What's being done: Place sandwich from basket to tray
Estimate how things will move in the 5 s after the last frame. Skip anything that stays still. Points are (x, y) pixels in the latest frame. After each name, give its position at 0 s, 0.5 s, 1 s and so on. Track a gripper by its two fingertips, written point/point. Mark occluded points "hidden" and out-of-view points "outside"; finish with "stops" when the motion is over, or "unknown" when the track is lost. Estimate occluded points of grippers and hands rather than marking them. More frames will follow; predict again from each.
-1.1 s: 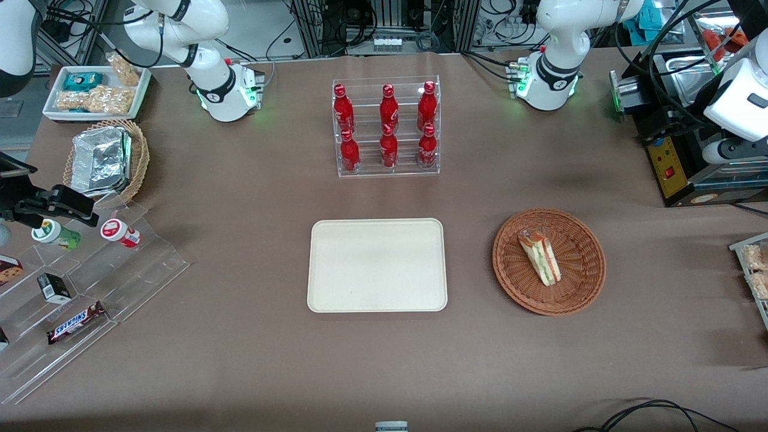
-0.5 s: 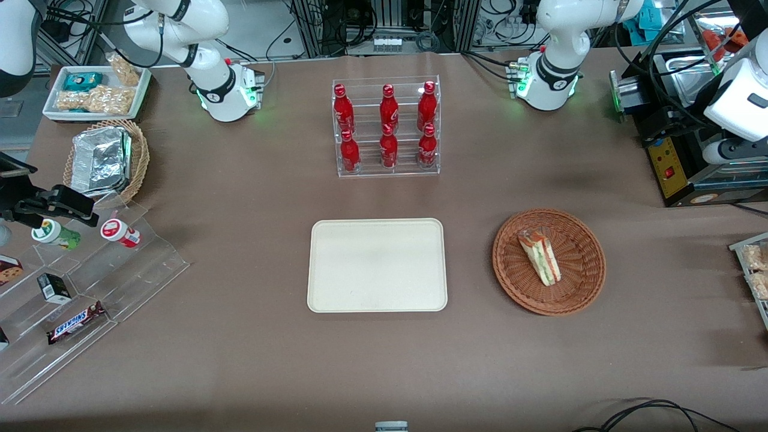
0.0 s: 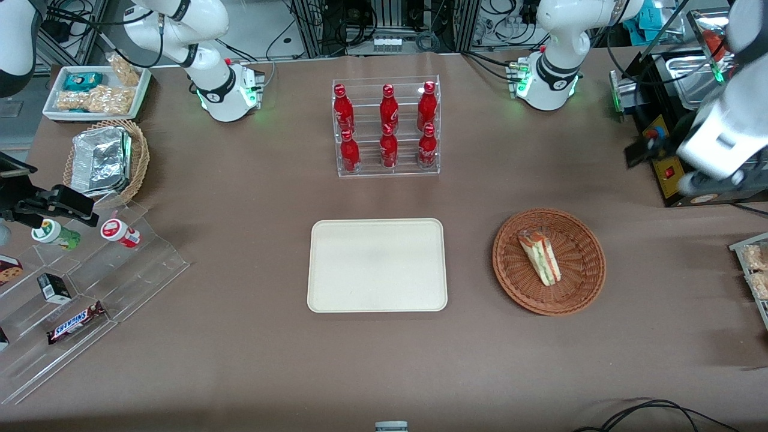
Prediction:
wedge sandwich: (540, 257) (540, 257) (540, 257) (540, 257) (540, 257) (533, 254) (506, 242) (452, 242) (396, 250) (380, 260) (379, 260)
gripper: (629, 164)/(679, 158) (562, 234)/(598, 223) (546, 271)/(573, 252) (542, 272)/(568, 253) (529, 261)/(556, 245) (535, 251)/(546, 245) (519, 239)/(525, 237) (437, 220)/(443, 220) (390, 238)/(396, 238) (376, 251)/(384, 251) (365, 256)/(395, 252)

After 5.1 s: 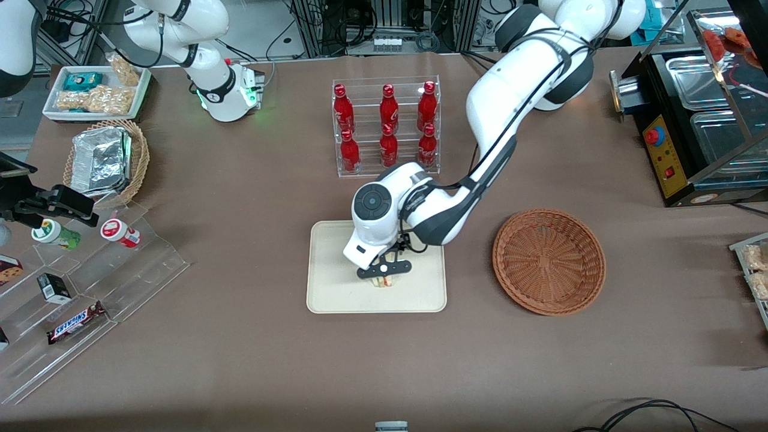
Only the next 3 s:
gripper: (367, 257)/(399, 252) (423, 235)/(463, 228) (575, 192)/(622, 187) (607, 166)/(656, 162) (637, 112)/(693, 108) (645, 116)/(700, 114) (658, 121)/(713, 117)

